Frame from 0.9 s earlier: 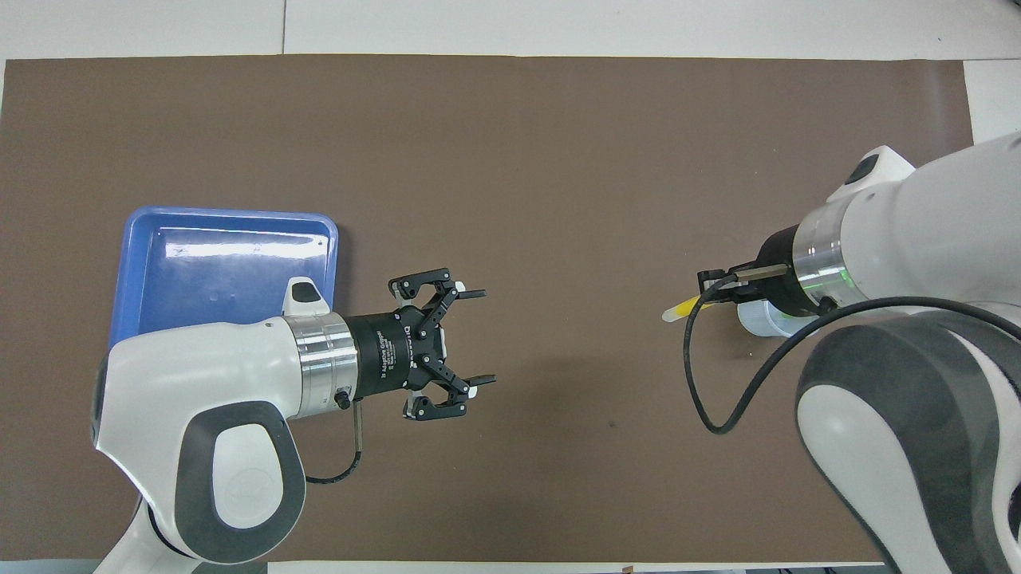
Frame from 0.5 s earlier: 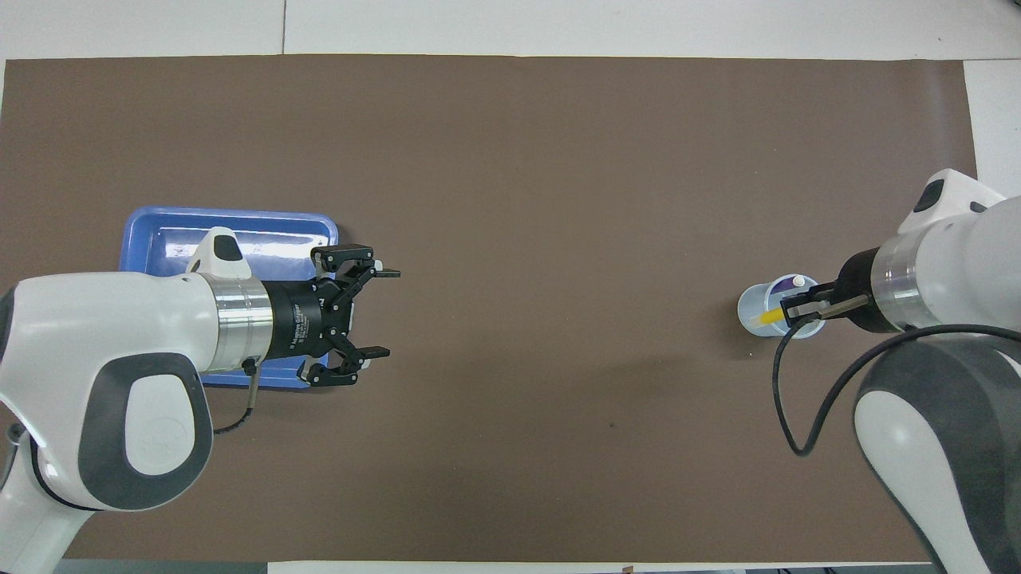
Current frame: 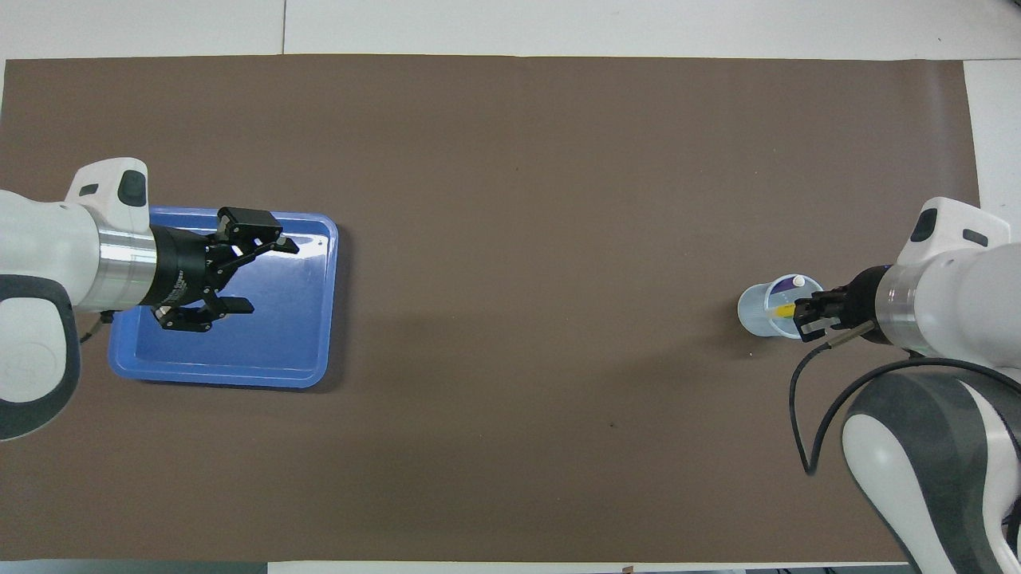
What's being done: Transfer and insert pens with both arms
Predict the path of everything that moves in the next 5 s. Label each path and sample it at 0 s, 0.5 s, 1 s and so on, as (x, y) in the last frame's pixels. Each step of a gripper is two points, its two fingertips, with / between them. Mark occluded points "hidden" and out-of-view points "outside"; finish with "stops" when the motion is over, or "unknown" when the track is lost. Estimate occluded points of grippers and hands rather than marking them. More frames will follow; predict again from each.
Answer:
robot's left gripper: (278, 246)/(233, 297) (175, 259)/(91, 274) (145, 281)/(57, 276) (173, 262)/(89, 264) (173, 257)/(90, 256) (170, 245)/(87, 244) stops
robot's right gripper: (816, 302)/(804, 308) (822, 302)/(810, 308) (824, 306)/(812, 311) (807, 293)/(795, 298) (800, 292)/(789, 297) (799, 291)/(788, 296) (795, 293)/(784, 298) (813, 285)/(772, 303) (844, 268)/(782, 293) (906, 261)/(833, 279) (960, 258)/(876, 264)

